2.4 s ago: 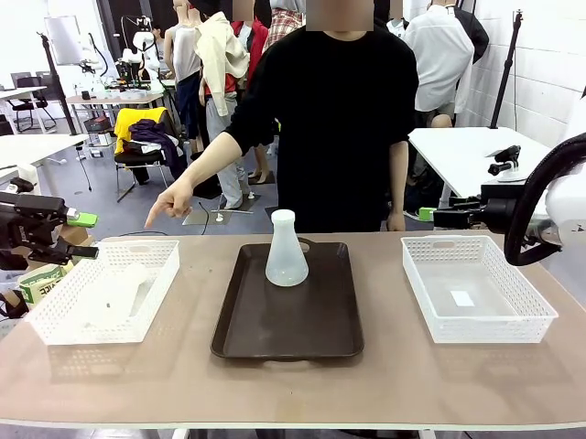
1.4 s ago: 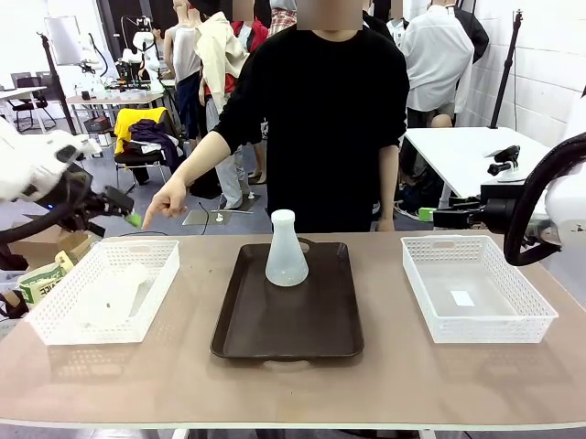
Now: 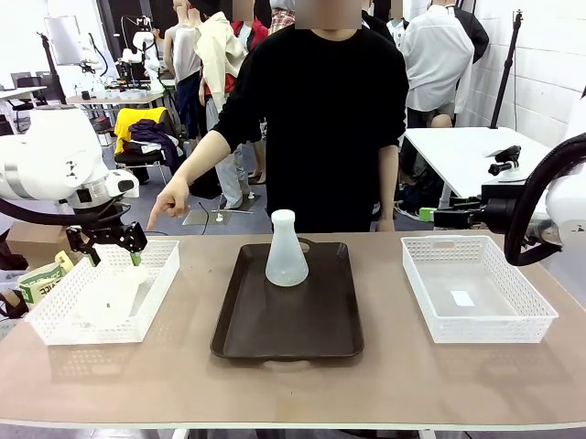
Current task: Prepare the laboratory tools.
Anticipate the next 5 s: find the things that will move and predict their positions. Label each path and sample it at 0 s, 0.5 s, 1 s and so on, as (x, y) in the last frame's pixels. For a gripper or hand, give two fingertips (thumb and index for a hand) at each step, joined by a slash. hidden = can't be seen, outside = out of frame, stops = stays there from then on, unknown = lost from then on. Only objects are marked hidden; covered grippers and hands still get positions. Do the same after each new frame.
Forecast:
hand on the left: (169, 214)/(148, 230) (212, 217)/(201, 228) (255, 220)/(254, 226) (262, 229)/(258, 235) (268, 236)/(262, 242) (268, 236)/(263, 242) (268, 236)/(263, 242) (268, 236)/(263, 242) (270, 236)/(264, 242) (274, 233)/(270, 241) (278, 230)/(275, 239)
hand on the right: (378, 235)/(384, 243) (377, 236)/(383, 244) (376, 236)/(382, 244) (377, 235)/(383, 244) (378, 235)/(384, 243) (378, 235)/(384, 243) (379, 235)/(384, 243) (378, 234)/(383, 243) (375, 231)/(380, 240) (375, 181)/(374, 182) (369, 145)/(362, 144)
robot's left gripper: (136, 265)/(98, 265) (146, 270)/(110, 270) (148, 273)/(113, 274) (147, 275)/(115, 276) (145, 279)/(124, 279) stops

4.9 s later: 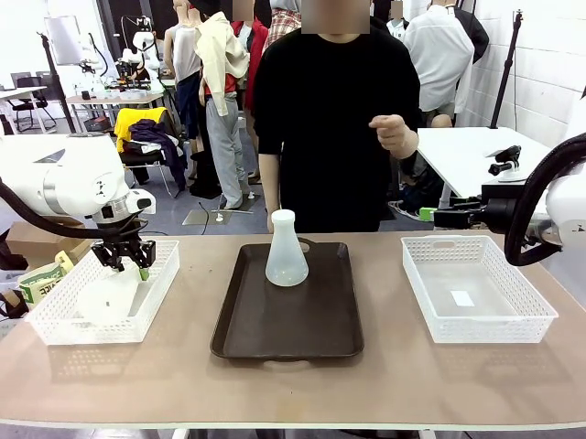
large translucent conical flask: (109, 294) (110, 286) (110, 273) (158, 243) (167, 246) (203, 260) (254, 275) (275, 280) (282, 290) stops
hand on the left: (278, 230)/(275, 239) (278, 230)/(274, 238) (274, 225)/(270, 232) (268, 229)/(264, 236) (266, 230)/(261, 238) stops
hand on the right: (377, 131)/(369, 125) (334, 202)/(332, 218) (326, 216)/(325, 239) (325, 214)/(324, 239) (328, 214)/(328, 240) (327, 217)/(326, 243) (327, 218)/(326, 246) (327, 219)/(327, 247) (332, 213)/(330, 237) (355, 188)/(350, 196) (371, 228)/(375, 233)
robot's left gripper: (144, 279)/(123, 279) (140, 264)/(119, 263) (135, 243)/(114, 241) (168, 209)/(156, 204) (173, 211)/(163, 205) (212, 233)/(210, 219) (252, 247)/(257, 230) (268, 254)/(274, 239) (278, 266)/(283, 250) stops

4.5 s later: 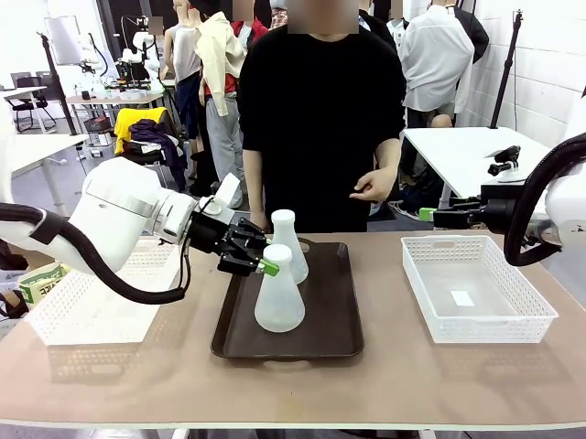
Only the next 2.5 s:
hand on the left: (266, 229)/(261, 237) (265, 231)/(260, 239) (264, 234)/(259, 242) (261, 235)/(257, 243) (256, 237)/(252, 245) (252, 238)/(248, 247)
hand on the right: (355, 188)/(350, 196) (371, 228)/(375, 233) (370, 230)/(373, 236) (367, 232)/(371, 238) (363, 234)/(367, 240) (359, 235)/(363, 241)
robot's left gripper: (278, 271)/(282, 254) (277, 271)/(281, 253) (269, 275)/(275, 249) (261, 282)/(267, 259) (262, 278)/(268, 255) (262, 278)/(268, 255)

